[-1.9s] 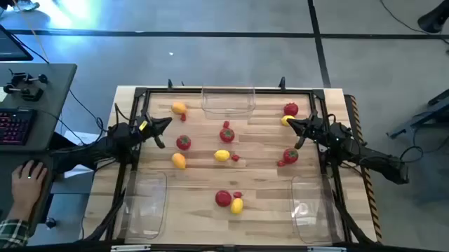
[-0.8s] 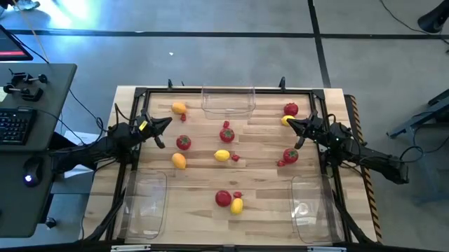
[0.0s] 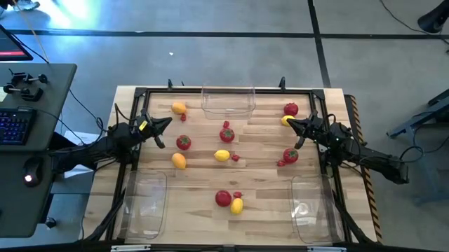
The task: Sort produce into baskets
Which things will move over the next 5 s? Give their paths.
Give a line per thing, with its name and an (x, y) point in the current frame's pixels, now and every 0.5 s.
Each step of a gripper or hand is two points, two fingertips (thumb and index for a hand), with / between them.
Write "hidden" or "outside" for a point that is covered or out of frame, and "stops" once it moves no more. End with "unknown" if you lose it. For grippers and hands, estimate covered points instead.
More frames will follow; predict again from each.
robot's left gripper: (172, 119)/(172, 119) (172, 119)/(172, 119) (172, 119)/(172, 119) (172, 119)/(172, 119) (171, 117)/(171, 117) (170, 115)/(170, 115) (174, 123)/(174, 123) (178, 128)/(178, 128) stops
robot's right gripper: (287, 120)/(287, 120) (287, 120)/(287, 120) (287, 120)/(287, 120) (287, 119)/(287, 119) (289, 112)/(290, 111) (283, 110)/(290, 105) (276, 118)/(282, 109) (271, 143)/(274, 134) (276, 164)/(279, 154) (280, 168)/(281, 157) (280, 168)/(281, 159)

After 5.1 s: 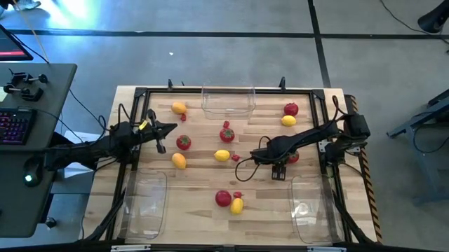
robot's right gripper: (280, 167)/(280, 160) (279, 165)/(280, 161) (253, 150)/(253, 147) (229, 106)/(231, 103) (233, 102)/(236, 100) (236, 103)/(238, 101) (236, 103)/(241, 99) (236, 99)/(237, 97) (243, 107)/(243, 107) (250, 120)/(250, 120) (252, 123)/(252, 123)

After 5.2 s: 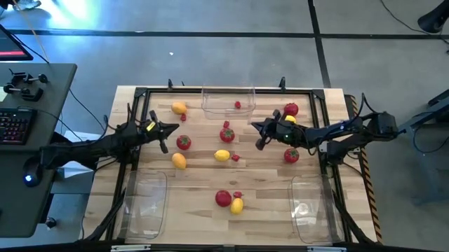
red tomato with green stem: (183, 142) (183, 142) (183, 142) (183, 142) (183, 142) (183, 142) (183, 142) (183, 142) (184, 142) (181, 145) (174, 153)
robot's left gripper: (179, 126)/(179, 126) (180, 126)/(180, 126) (182, 137)/(182, 137) (183, 134)/(183, 135) (184, 131)/(185, 135) (185, 129)/(187, 135) (186, 134)/(187, 141) (185, 138)/(187, 147) (181, 134)/(184, 149) stops
robot's right gripper: (251, 124)/(251, 124) (249, 134)/(249, 134) (245, 141)/(245, 141) (245, 142)/(245, 142) (245, 146)/(245, 146) (245, 141)/(245, 141) (244, 131)/(244, 131) (244, 133)/(244, 133) (244, 134)/(244, 134) (244, 138)/(244, 138) (243, 139)/(243, 139)

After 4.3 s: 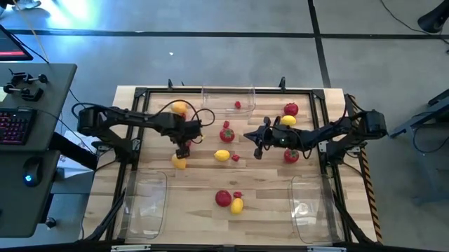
red tomato with green stem: (184, 141) (177, 150) (170, 159) (163, 167) hidden hidden hidden hidden hidden hidden (158, 196)
robot's left gripper: (182, 135)/(185, 150) (180, 135)/(183, 148) (182, 134)/(183, 146) (159, 160)/(160, 174) (143, 181)/(147, 193) (146, 187)/(149, 199) (151, 183)/(154, 197) (154, 186)/(156, 200) (154, 186)/(156, 202) (150, 190)/(151, 208) (146, 191)/(146, 208)

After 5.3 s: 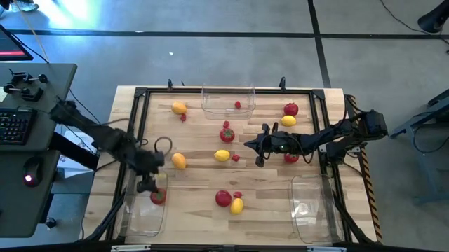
robot's left gripper: (159, 175)/(159, 191) (186, 161)/(177, 180) (194, 139)/(192, 158) (201, 136)/(201, 154) (200, 135)/(202, 144) (189, 128)/(189, 128) (182, 116)/(182, 116) (179, 108)/(179, 116) (179, 103)/(179, 114) (178, 102)/(178, 113) (177, 101)/(178, 111)
robot's right gripper: (244, 144)/(244, 144) (243, 139)/(243, 139) (243, 138)/(243, 138) (244, 133)/(244, 133) stops

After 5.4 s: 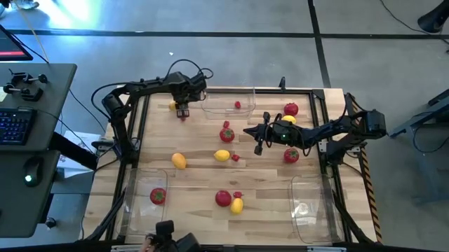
human hand: (154, 246)/(149, 238) (155, 245)/(146, 239) (154, 244)/(143, 240) (151, 243)/(140, 240) (147, 242)/(137, 239) (145, 241)/(134, 237) outside (149, 246)/(135, 237) stops
robot's left gripper: (180, 100)/(180, 105) (179, 99)/(182, 107) (175, 98)/(180, 109) (174, 98)/(179, 109) (170, 98)/(175, 109) (165, 88)/(168, 94) (167, 92)/(170, 95) (167, 92)/(174, 98) (167, 98)/(174, 103) stops

